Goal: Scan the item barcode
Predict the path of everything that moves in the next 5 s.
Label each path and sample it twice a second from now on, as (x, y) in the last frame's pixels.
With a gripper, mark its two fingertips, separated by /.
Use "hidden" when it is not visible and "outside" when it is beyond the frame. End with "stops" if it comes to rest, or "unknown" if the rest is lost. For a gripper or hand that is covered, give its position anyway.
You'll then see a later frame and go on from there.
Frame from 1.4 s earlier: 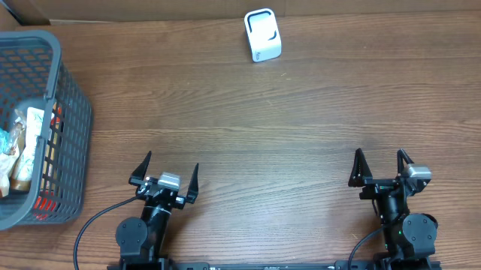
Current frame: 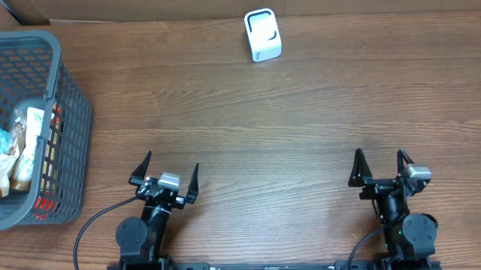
robot's left gripper: (154, 155)/(194, 167) (154, 155)/(194, 167) (154, 155)/(194, 167) (154, 155)/(194, 167) (154, 155)/(194, 167) (154, 155)/(194, 167) (154, 155)/(194, 167) (152, 154)/(193, 164) (146, 144)/(188, 154) (125, 101)/(174, 114) (96, 55)/(154, 71)
robot's right gripper: (359, 150)/(398, 150) (359, 150)/(398, 150) (359, 150)/(398, 150) (359, 150)/(398, 150) (359, 150)/(398, 150) (359, 150)/(398, 150) (359, 150)/(398, 150) (361, 148)/(400, 147) (354, 152)/(393, 146) (350, 149)/(388, 144) (342, 141)/(379, 139)

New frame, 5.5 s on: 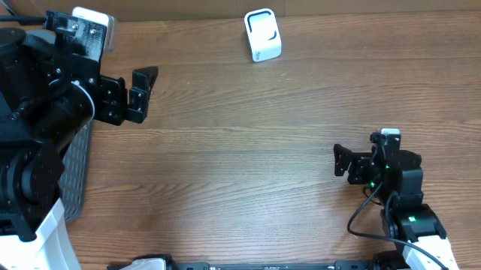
robot's left gripper: (93, 55)/(152, 71) (75, 57)/(136, 67) (51, 64)/(116, 66) (50, 62)/(115, 64) (33, 55)/(101, 53) outside outside outside/(25, 117) (1, 150)/(35, 125) (8, 145)/(39, 123) (27, 144)/(45, 132)
robot's right gripper: (336, 146)/(371, 147) (341, 146)/(378, 140) (332, 166)/(366, 160) (330, 175)/(362, 175) stops

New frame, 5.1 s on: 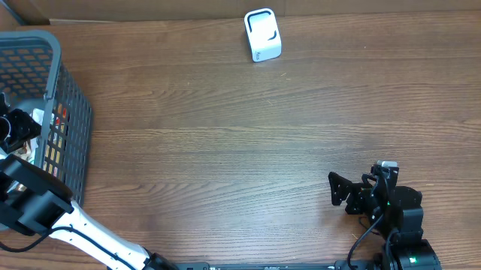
beige snack pouch: (12, 152) (17, 150) (22, 132) (23, 130) (23, 130) (23, 130) (23, 130) (24, 127) (18, 111) (39, 77) (60, 43)
white tube with gold cap: (31, 149) (30, 150) (32, 150) (32, 150) (32, 150) (32, 150) (32, 150) (35, 151) (39, 140) (41, 135) (43, 130)
orange spaghetti packet: (52, 160) (54, 160) (55, 160) (55, 160) (55, 160) (55, 160) (55, 160) (58, 158) (65, 156) stops
teal wipes packet: (1, 143) (4, 150) (5, 153) (5, 153) (5, 153) (5, 153) (5, 153) (6, 154) (17, 157) hidden hidden
robot's left gripper: (30, 141)/(42, 133) (33, 133)/(33, 133) outside outside/(6, 98) outside/(28, 129) (9, 147)/(40, 124) (11, 147)/(41, 126) (30, 138)/(32, 137) (20, 120)/(20, 119) outside (36, 40)/(36, 40)

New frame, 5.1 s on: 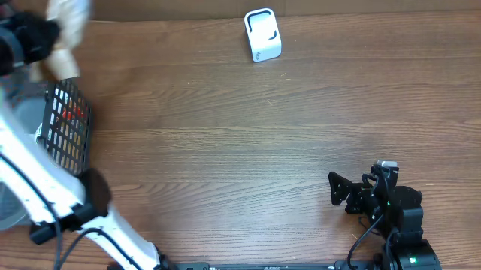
beige snack pouch: (65, 36) (164, 81) (263, 126) (267, 140) stops
white tube with gold cap: (44, 129) (44, 129) (44, 129) (44, 129) (44, 129) (44, 129) (44, 129) (44, 129) (44, 129) (41, 129) (27, 115)
robot's left gripper: (69, 27)/(69, 27) (228, 77)/(228, 77) (268, 128)/(268, 128) (256, 125)/(273, 136) (253, 90)/(285, 108) (82, 48)/(127, 37) outside/(16, 79) (2, 129)/(34, 103) (32, 142)/(63, 127) (54, 130)/(55, 129) (31, 115)/(32, 115)

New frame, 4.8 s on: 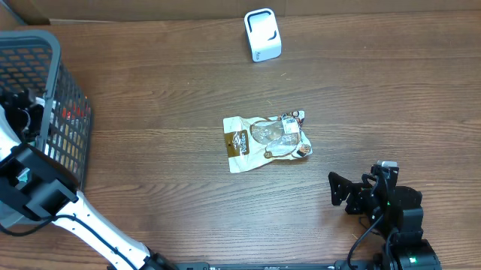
beige snack pouch: (267, 141) (267, 141) (267, 141) (267, 141) (267, 141) (268, 141) (283, 146) (289, 148) stops
white tube with gold cap: (39, 130) (9, 92) (45, 40) (195, 69) (211, 109) (220, 137) (239, 142) (247, 143) stops
robot's left gripper: (52, 133)/(53, 132) (8, 82)/(8, 82) (58, 25)/(58, 25) (205, 76)/(205, 76) (217, 111)/(217, 111) (226, 136)/(226, 136) (215, 136)/(246, 130) (85, 34)/(131, 26) outside/(10, 83) (22, 148)/(53, 122) (41, 153)/(71, 132)

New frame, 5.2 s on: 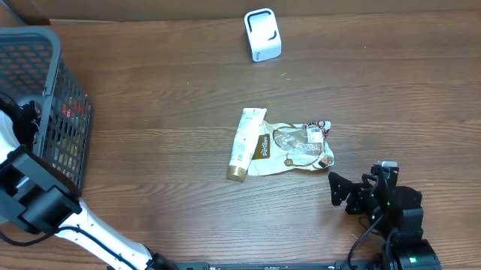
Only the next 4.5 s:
orange spaghetti packet: (65, 153) (60, 152) (40, 128) (15, 100) (41, 68) (146, 86) (208, 120) (223, 143) (225, 147) (225, 147)
robot's left gripper: (47, 153)/(77, 134) (62, 150)/(74, 143) (63, 142)/(65, 141) outside outside (176, 76)/(177, 76) (215, 126)/(217, 126) (190, 101)/(224, 93) (20, 95)/(69, 70) outside/(14, 106)

